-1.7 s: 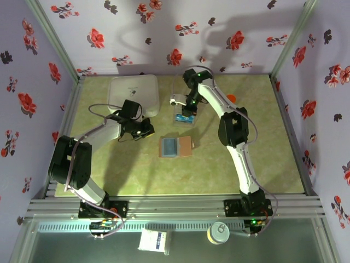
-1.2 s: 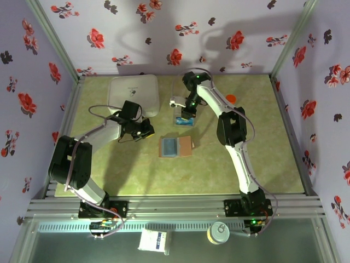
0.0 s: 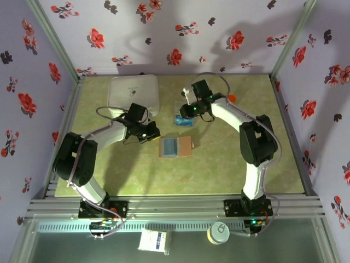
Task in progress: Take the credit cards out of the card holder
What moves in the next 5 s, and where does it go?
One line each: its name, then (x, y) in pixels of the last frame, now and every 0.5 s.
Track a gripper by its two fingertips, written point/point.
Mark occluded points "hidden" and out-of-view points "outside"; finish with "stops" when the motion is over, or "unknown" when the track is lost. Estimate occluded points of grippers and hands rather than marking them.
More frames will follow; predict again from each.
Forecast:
robot's left gripper: (160, 136)/(160, 136) (162, 144)/(162, 144) (161, 147)/(161, 147) (161, 147)/(161, 147) (161, 148)/(161, 148) (161, 148)/(161, 148) (161, 147)/(161, 147) (160, 147)/(160, 146) (160, 146)/(160, 146) (164, 141)/(166, 140) (167, 144)/(171, 142)
robot's right gripper: (181, 114)/(183, 114) (171, 133)/(172, 134) (170, 136)/(174, 138) (169, 140)/(173, 141) (171, 143)/(173, 144) (171, 144)/(173, 145) (173, 146)/(175, 147) (175, 146)/(176, 147) stops

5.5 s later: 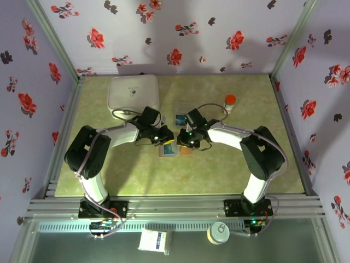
robot's left gripper: (173, 141)/(174, 140) (180, 140)/(182, 139) (183, 137)/(187, 135) (177, 139)/(180, 137) (165, 142)/(167, 140) (166, 142)/(166, 142) (165, 144)/(165, 144) stops
robot's right gripper: (178, 143)/(181, 144) (188, 142)/(190, 142) (190, 141)/(192, 142) (184, 140)/(186, 141) (172, 141)/(174, 142) (172, 142)/(175, 143) (172, 144)/(175, 145) (173, 145)/(174, 145) (172, 144)/(175, 145) stops

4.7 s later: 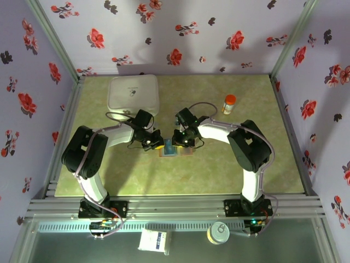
second blue credit card: (170, 146) (170, 146) (169, 146) (169, 146) (171, 146) (171, 146) (172, 146) (172, 146) (172, 146) (172, 146) (179, 144)
robot's right gripper: (174, 145)/(178, 145) (172, 142)/(176, 143) (171, 142)/(175, 143) (170, 142)/(173, 143) (169, 143)/(172, 144) (172, 143)/(175, 144) (176, 143)/(179, 144) (176, 143)/(180, 144) (175, 144)/(177, 145) (176, 143)/(177, 144) (183, 142)/(183, 142)

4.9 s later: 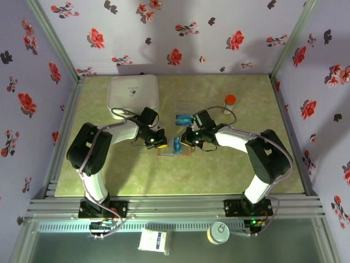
second blue credit card: (178, 145) (184, 139) (185, 127) (188, 120) (187, 115) (186, 114) (185, 115) (184, 115) (184, 118) (184, 120) (184, 121)
robot's right gripper: (181, 142)/(182, 142) (188, 138)/(188, 138) (185, 124)/(186, 124) (189, 119)/(189, 119) (187, 112)/(187, 112) (184, 114)/(184, 114) (182, 113)/(182, 112) (181, 112)/(181, 110) (183, 114)/(183, 114) (184, 111)/(184, 110) (178, 115)/(180, 114)

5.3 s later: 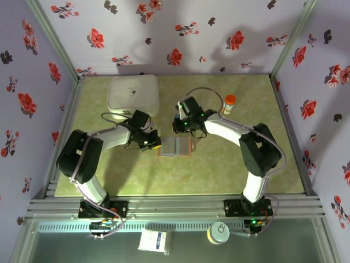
robot's right gripper: (174, 128)/(176, 128) (174, 136)/(175, 137) (173, 141)/(174, 141) (172, 145)/(174, 146) (172, 144)/(175, 144) stops

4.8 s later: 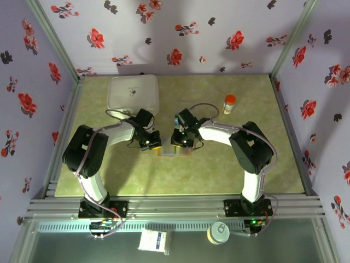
robot's left gripper: (160, 147)/(160, 147) (160, 147)/(160, 147) (159, 147)/(159, 147) (159, 147)/(159, 147) (158, 146)/(158, 146) (164, 142)/(165, 142) (165, 143)/(167, 142) (164, 146)/(167, 144) (166, 145)/(168, 144) (174, 140)/(177, 139) (181, 143)/(184, 141)
robot's right gripper: (173, 144)/(176, 144) (174, 143)/(176, 144) (170, 142)/(172, 143) (172, 145)/(174, 145) (174, 145)/(175, 145) (174, 145)/(175, 145) (174, 145)/(175, 145) (173, 145)/(175, 146) (173, 144)/(175, 145) (183, 136)/(185, 136) (189, 136)/(191, 137)

